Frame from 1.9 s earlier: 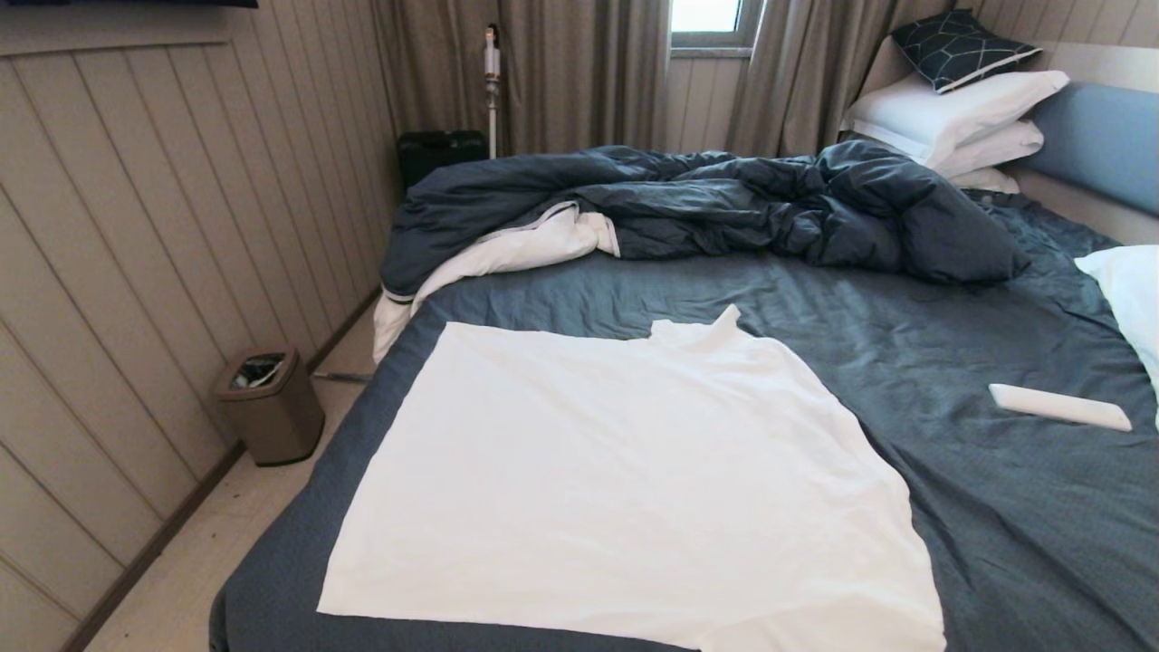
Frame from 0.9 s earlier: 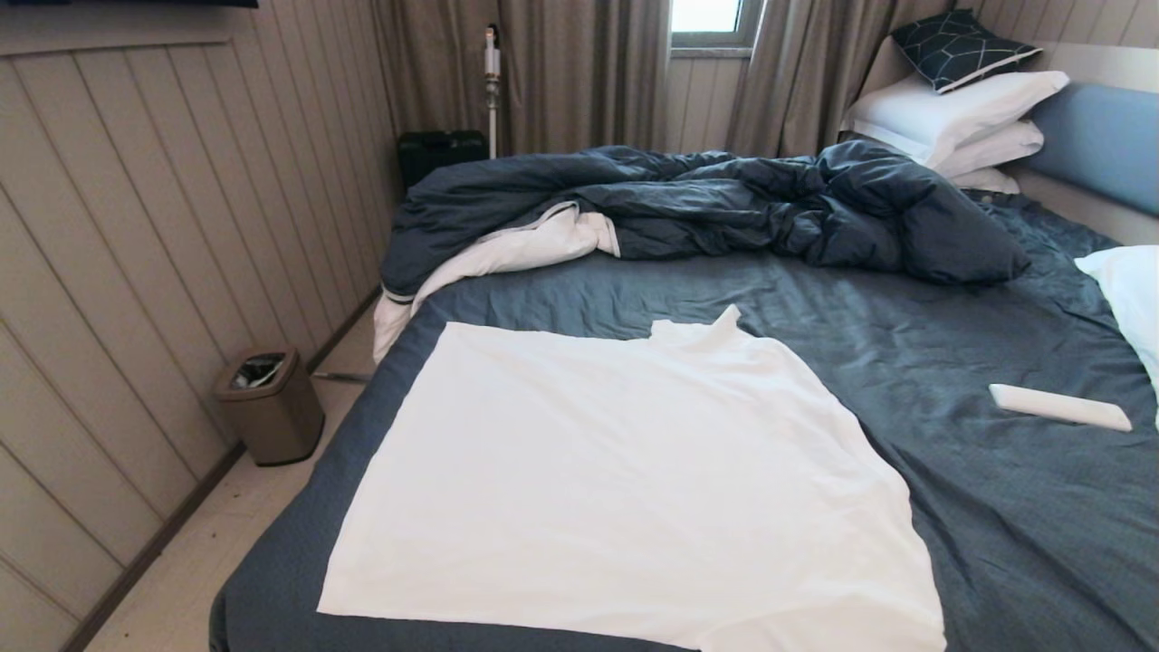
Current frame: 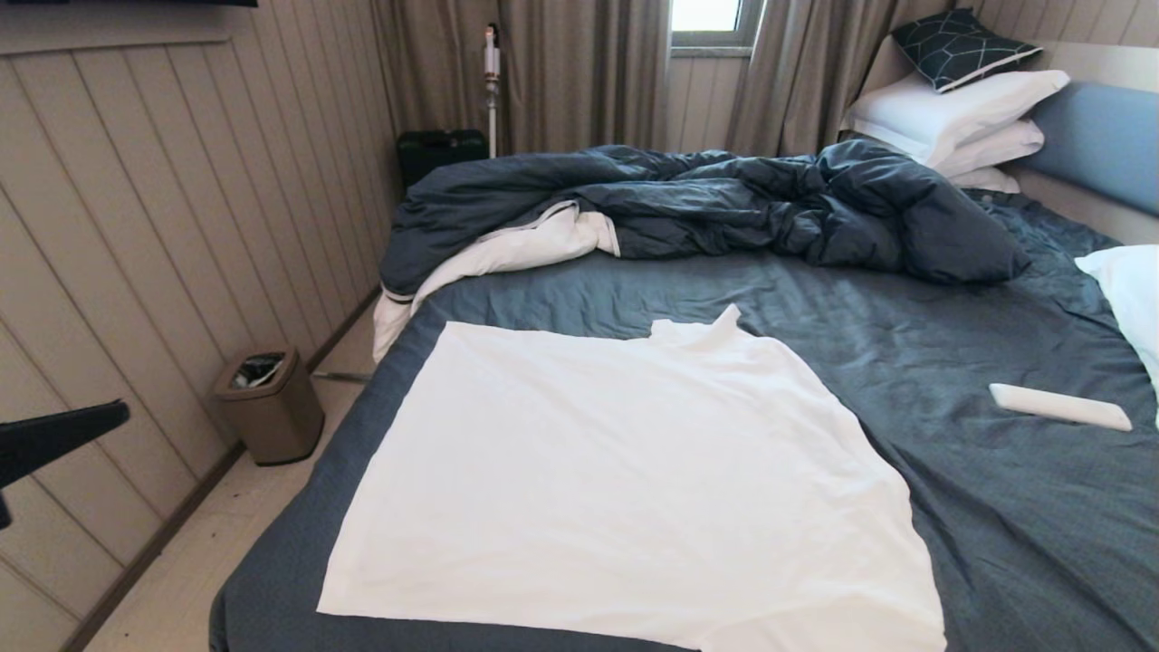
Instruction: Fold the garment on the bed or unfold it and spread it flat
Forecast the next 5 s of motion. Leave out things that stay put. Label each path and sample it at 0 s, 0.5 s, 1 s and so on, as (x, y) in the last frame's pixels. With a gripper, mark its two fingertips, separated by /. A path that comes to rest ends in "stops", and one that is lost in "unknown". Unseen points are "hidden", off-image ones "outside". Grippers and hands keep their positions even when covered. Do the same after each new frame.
robot's left gripper: (127, 415)/(129, 415) (320, 454)/(322, 454) (384, 461)/(386, 461) (398, 471)/(400, 471) (425, 453)/(427, 453) (432, 449)/(433, 448) stops
robot's right gripper: outside (1073, 534)/(1076, 535) outside outside outside outside outside outside outside outside outside

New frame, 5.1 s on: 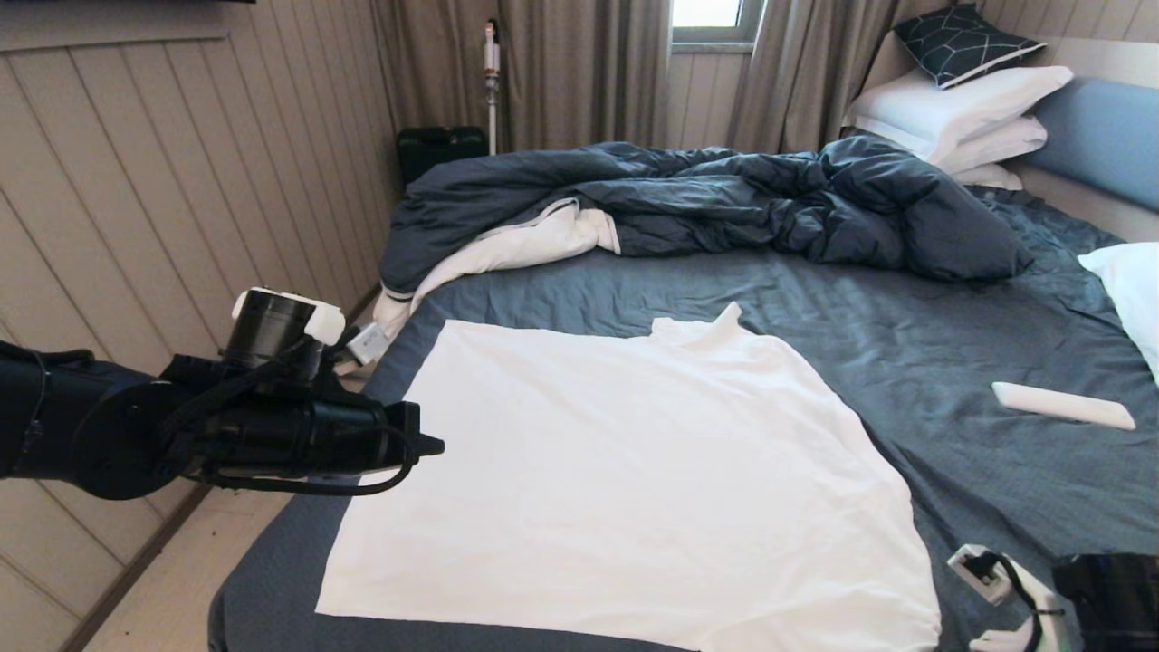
white T-shirt: (634, 496) (632, 491) (630, 480) (626, 459) (625, 449) stops
robot's left gripper: (437, 449)/(439, 449) (436, 448)/(438, 447) (437, 440)/(438, 440) (440, 430)/(442, 429) (450, 427)/(451, 426) (422, 462)/(424, 462) (390, 489)/(418, 478) (373, 521)/(427, 498) (356, 526)/(420, 498) (349, 534)/(417, 504) (379, 535)/(449, 515)
robot's right gripper: outside (871, 592)/(872, 593) (867, 515)/(868, 516) (861, 474)/(863, 475) (856, 448)/(858, 450) stops

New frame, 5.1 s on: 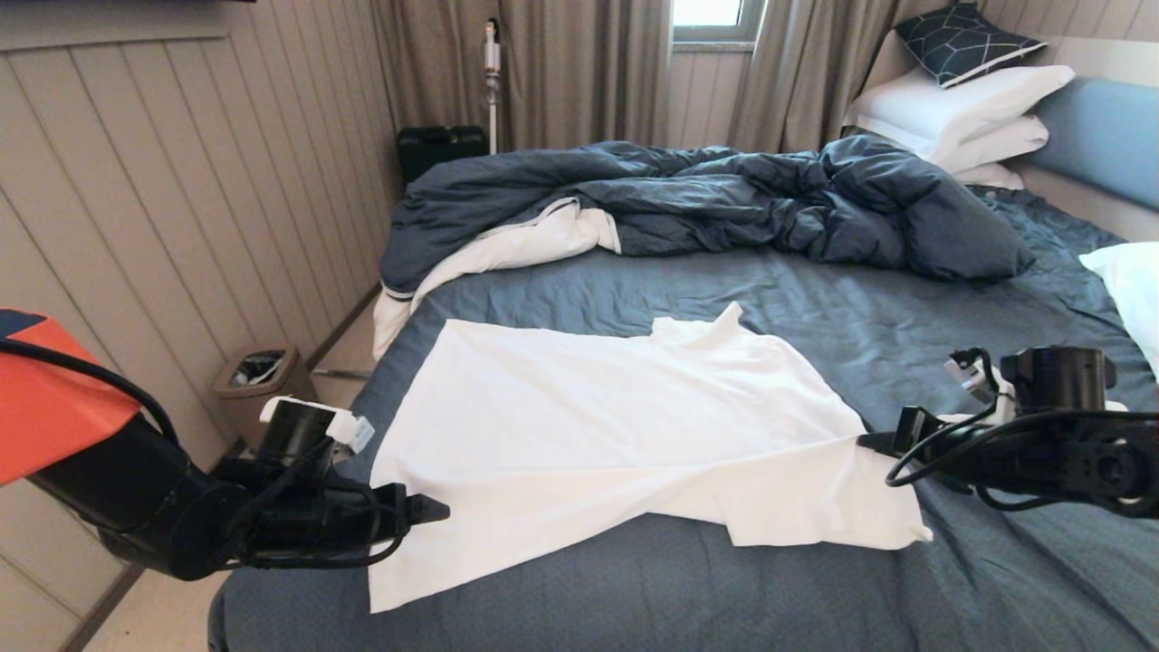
white T-shirt: (625, 446) (626, 444) (632, 435) (641, 423) (643, 422) (645, 419) (641, 420) (634, 429) (636, 440) (637, 451) (636, 459)
robot's left gripper: (381, 536)/(451, 516) (401, 533)/(431, 525) (424, 477)/(425, 477) (434, 428)/(436, 427) (436, 423)/(438, 423) (446, 410)/(447, 410) (420, 431)/(421, 431) (396, 463)/(397, 462) (389, 471)/(391, 471) (381, 489)/(382, 489) (366, 511)/(368, 511)
robot's right gripper: (858, 442)/(860, 443) (859, 444)/(861, 445) (862, 432)/(864, 434) (854, 421)/(856, 422) (850, 425)/(852, 426) (852, 432)/(854, 433) (853, 462)/(855, 463) (862, 504)/(864, 505) (882, 530)/(884, 531) (925, 566)/(927, 567) (937, 602)/(940, 603)

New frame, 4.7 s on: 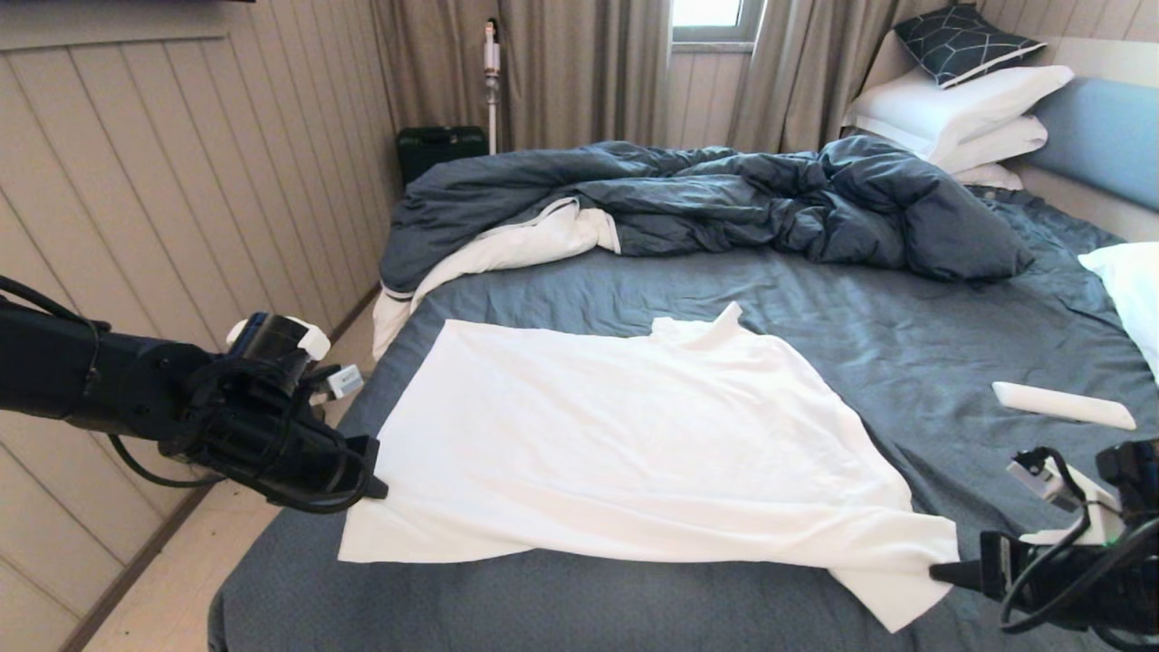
white T-shirt: (637, 455) (636, 461) (635, 466) (642, 453) (648, 441) stops
robot's left gripper: (377, 495)/(379, 495) (362, 519)/(364, 519) (382, 510)/(384, 510) (391, 486)/(393, 486) (400, 451)/(401, 451) (403, 455)/(405, 455) (408, 454)/(410, 454) stops
robot's right gripper: (932, 578)/(934, 579) (940, 616)/(942, 617) (932, 607)/(935, 608) (921, 572)/(923, 573) (897, 525)/(899, 525) (867, 532)/(907, 547) (875, 535)/(937, 557) (851, 568)/(919, 589) (815, 565)/(880, 575) (816, 582)/(878, 587) (845, 588)/(851, 588)

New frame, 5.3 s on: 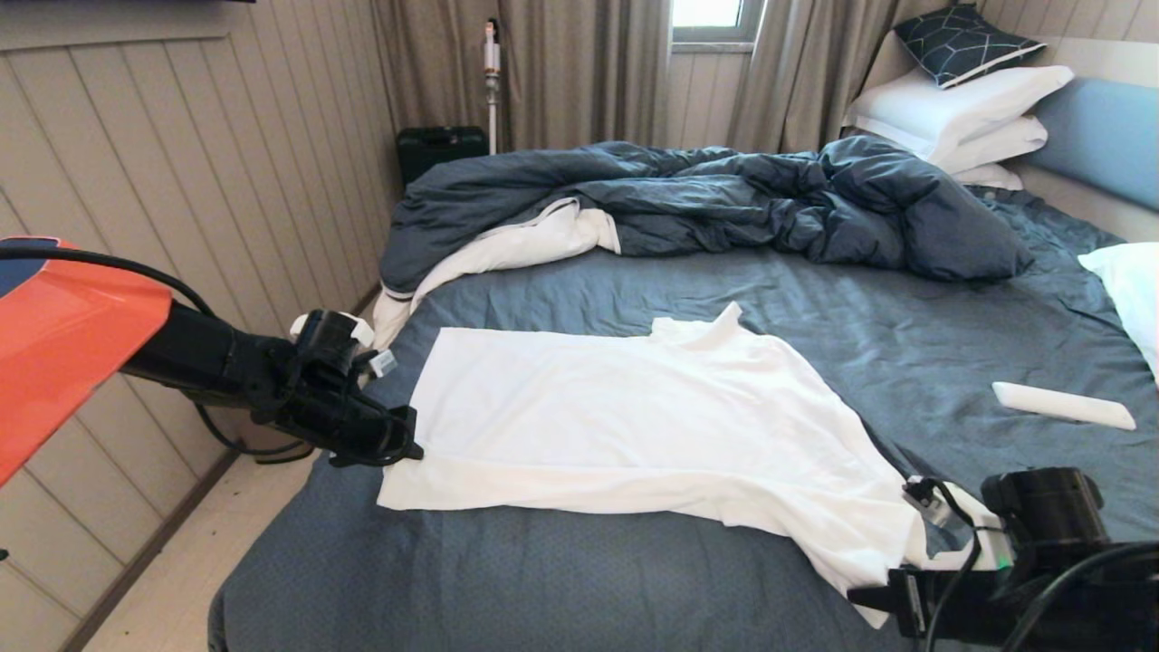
robot's left gripper: (416, 457)/(417, 457) (421, 426)/(422, 426) (430, 393)/(431, 393) (440, 390)/(442, 390) (429, 396)/(430, 396) (430, 404)/(431, 404) (418, 412)/(446, 402) (383, 425)/(432, 405) (378, 434)/(434, 412) (388, 432)/(444, 409) (393, 436)/(449, 414)
robot's right gripper: (851, 602)/(853, 602) (856, 545)/(858, 545) (836, 459)/(838, 460) (827, 435)/(830, 435) (825, 432)/(827, 433) (824, 438)/(832, 440) (813, 439)/(855, 450) (833, 443)/(890, 461) (858, 456)/(921, 480) (852, 473)/(915, 498) (848, 484)/(911, 508)

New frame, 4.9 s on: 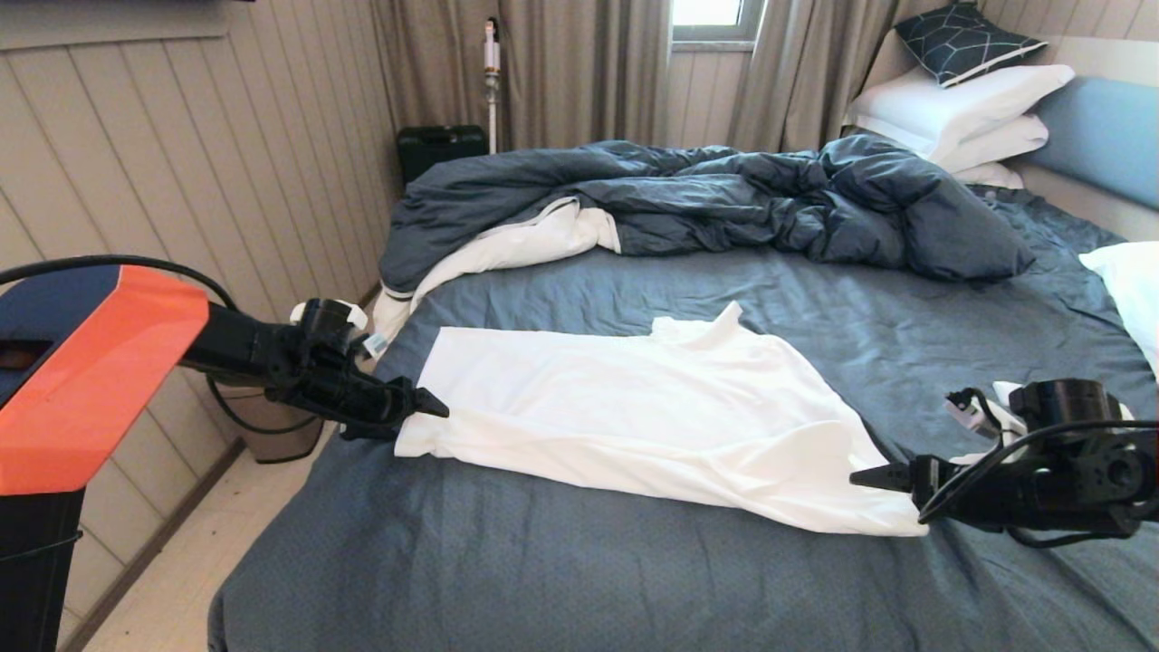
white T-shirt: (654, 418) (654, 419) (654, 420) (655, 425) (661, 441) (668, 458) (671, 476) (672, 492) (671, 496) stops
robot's left gripper: (392, 437)/(447, 415) (402, 434)/(457, 413) (431, 429)/(440, 425) (427, 440)/(429, 439) (413, 470)/(415, 469) (404, 467)/(406, 466) (387, 490)/(389, 489) (379, 520)/(382, 519) (386, 517)/(390, 517) (365, 511)/(406, 509) (348, 472)/(366, 470)
robot's right gripper: (849, 484)/(912, 507) (845, 490)/(906, 514) (872, 502)/(880, 505) (881, 520)/(885, 521) (911, 551)/(915, 552) (940, 564)/(944, 566) (963, 590)/(967, 592) (971, 614)/(975, 615) (969, 616)/(976, 618) (954, 605)/(1001, 617) (949, 567)/(1013, 579)

